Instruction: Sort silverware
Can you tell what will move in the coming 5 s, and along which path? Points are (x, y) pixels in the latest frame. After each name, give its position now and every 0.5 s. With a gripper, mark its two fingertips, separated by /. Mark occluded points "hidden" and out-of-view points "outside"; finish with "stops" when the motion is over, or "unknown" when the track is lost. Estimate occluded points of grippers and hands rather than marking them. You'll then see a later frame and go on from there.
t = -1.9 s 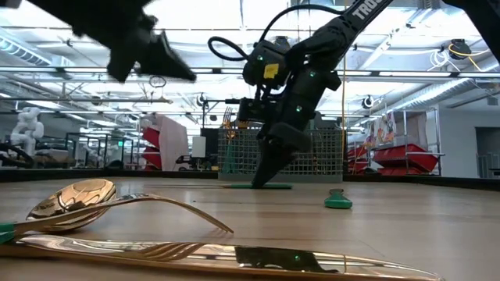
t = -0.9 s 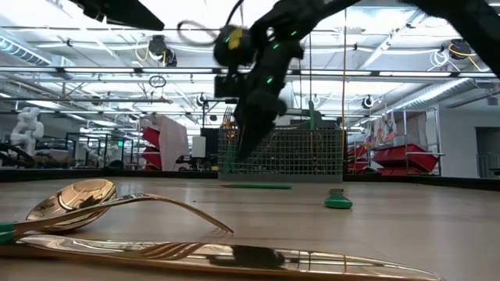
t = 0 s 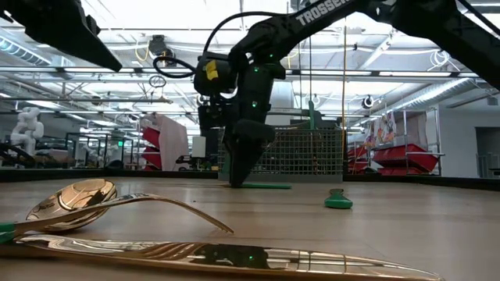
gold knife with green handle: (223, 186) (223, 186) (206, 157) (209, 97) (249, 72) (285, 85) (301, 118) (304, 142) stops
robot's left gripper: (122, 69)/(120, 68) (120, 71)/(118, 69) (120, 71)/(118, 70) (121, 70)/(119, 69) (122, 70)/(121, 69) (128, 69)/(128, 69) (135, 75)/(135, 75) (137, 77)/(138, 77) (136, 79)/(136, 79) stops
robot's right gripper: (241, 208)/(238, 206) (236, 205)/(236, 205) (213, 156)/(213, 156) (209, 102)/(209, 102) (248, 67)/(248, 67) (294, 87)/(294, 87) (308, 120)/(308, 120) (303, 98)/(305, 99) (322, 72)/(319, 81) (357, 100)/(330, 101) (354, 174)/(322, 170)

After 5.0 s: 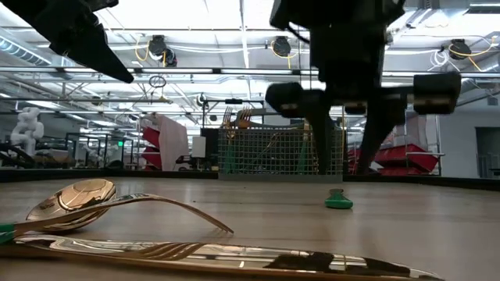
gold knife with green handle: (337, 197) (339, 197) (328, 195) (308, 192) (309, 192) (310, 192) (307, 187) (300, 174) (263, 179) (243, 184) (243, 184)
robot's left gripper: (133, 82)/(133, 81) (129, 94)/(129, 93) (124, 104)/(125, 104) stops
robot's right gripper: (354, 174)/(322, 170) (347, 228)/(336, 226) (311, 193)/(310, 193) (259, 134)/(259, 134) (270, 169)/(270, 169) (284, 188)/(286, 187) (303, 220)/(303, 219) (285, 184)/(285, 184) (244, 116)/(244, 116) (245, 116)/(247, 117) (215, 165)/(227, 167)

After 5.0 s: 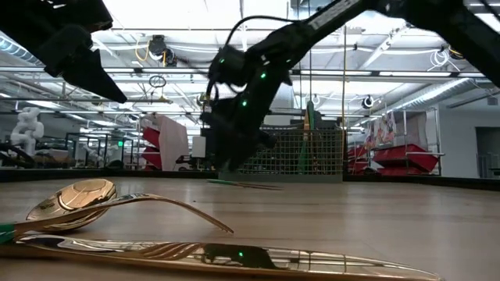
gold knife with green handle: (243, 184) (250, 184) (281, 186) (321, 187) (298, 159) (278, 121) (282, 97) (290, 98) (291, 119) (286, 123) (282, 127)
robot's left gripper: (126, 102)/(127, 102) (126, 102)/(127, 102) (126, 102)/(127, 102) (126, 102)/(127, 102) (126, 102)/(127, 102) (127, 101)/(127, 101) (127, 101)/(127, 101) (129, 98)/(130, 98) (130, 97)/(130, 98) (129, 98)/(130, 97) (102, 79)/(99, 69)
robot's right gripper: (215, 165)/(227, 167) (241, 207)/(246, 206) (275, 199)/(275, 199) (307, 187)/(307, 187) (291, 158)/(291, 158) (251, 102)/(251, 102) (277, 82)/(277, 82) (287, 89)/(287, 89) (287, 106)/(289, 106) (298, 71)/(307, 74) (326, 61)/(331, 69)

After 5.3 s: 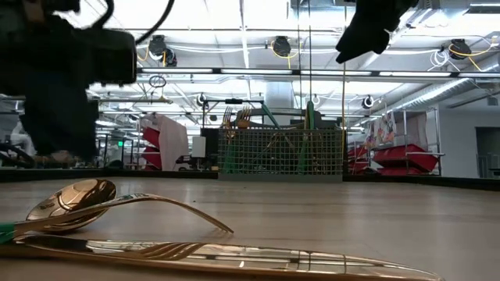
gold spoon with green handle: (48, 214) (45, 214) (35, 207) (143, 191) (280, 173) (264, 114) (249, 94) (247, 130) (249, 144) stops
gold fork with green handle: (78, 214) (78, 214) (82, 198) (90, 205) (100, 218) stops
gold knife with green handle: (172, 258) (172, 258) (171, 258) (159, 251) (145, 243) stops
robot's left gripper: (90, 147)/(86, 126) (103, 206)/(106, 178) (49, 215)/(44, 193) (165, 209)/(165, 209) (238, 166)/(238, 166) (253, 73)/(253, 73) (229, 69)/(229, 69) (241, 100)/(242, 100) (250, 72)/(255, 70) outside (155, 36)/(160, 1)
robot's right gripper: (337, 50)/(337, 60) (360, 38)/(354, 52) (367, 34)/(359, 48) (365, 39)/(360, 52) (363, 39)/(360, 53) (363, 44)/(361, 56) (360, 46)/(359, 57) (359, 47)/(359, 57) (365, 51)/(364, 62) (370, 55)/(367, 64) (370, 54)/(367, 64)

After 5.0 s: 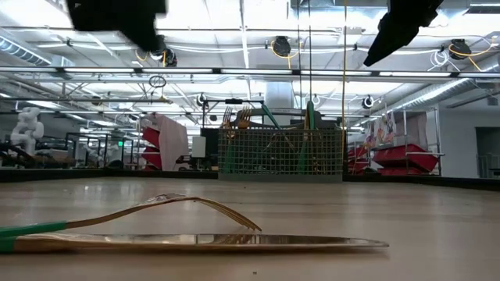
gold fork with green handle: (100, 218) (100, 218) (116, 217) (155, 208) (225, 172) (286, 126) (276, 79) (249, 71) (239, 110) (233, 137) (231, 139)
gold knife with green handle: (145, 243) (145, 243) (165, 242) (204, 235) (250, 212) (286, 193) stops
robot's left gripper: (155, 36)/(160, 1) (108, 140)/(106, 115) (81, 264)/(69, 278) (206, 265)/(207, 266) (292, 199)/(293, 199) (301, 128)/(302, 128) (284, 59)/(285, 59) (253, 60)/(253, 60) (244, 99)/(244, 99) (239, 118)/(241, 118) (249, 121)/(250, 121)
robot's right gripper: (370, 54)/(367, 64) (372, 56)/(368, 64) (376, 59)/(371, 67) (381, 63)/(375, 70) (380, 62)/(376, 70) (382, 56)/(377, 65) (388, 18)/(388, 35) (384, 19)/(387, 33) stops

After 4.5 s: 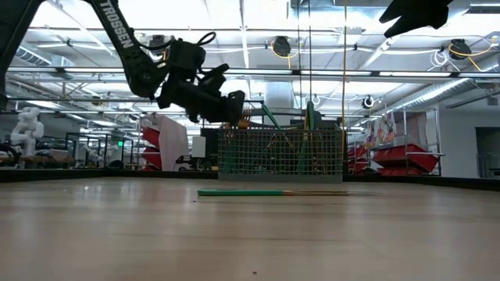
gold knife with green handle: (286, 193) (286, 193) (286, 193) (286, 193) (286, 193) (286, 193) (286, 193) (286, 194) (314, 169) (329, 146) (330, 107)
robot's left gripper: (239, 118)/(241, 118) (249, 121)/(250, 121) (241, 119)/(246, 114) (224, 99)/(229, 93) (190, 67)/(194, 57) (171, 70)/(174, 59) (161, 79)/(166, 69) stops
robot's right gripper: (381, 22)/(385, 35) (382, 22)/(386, 35) (382, 22)/(386, 36) (370, 41)/(369, 48) (302, 119)/(291, 119) (285, 156)/(263, 152) (295, 220)/(279, 212) (287, 207)/(287, 207) (309, 171)/(309, 171) (330, 148)/(330, 148) (326, 100)/(326, 100)

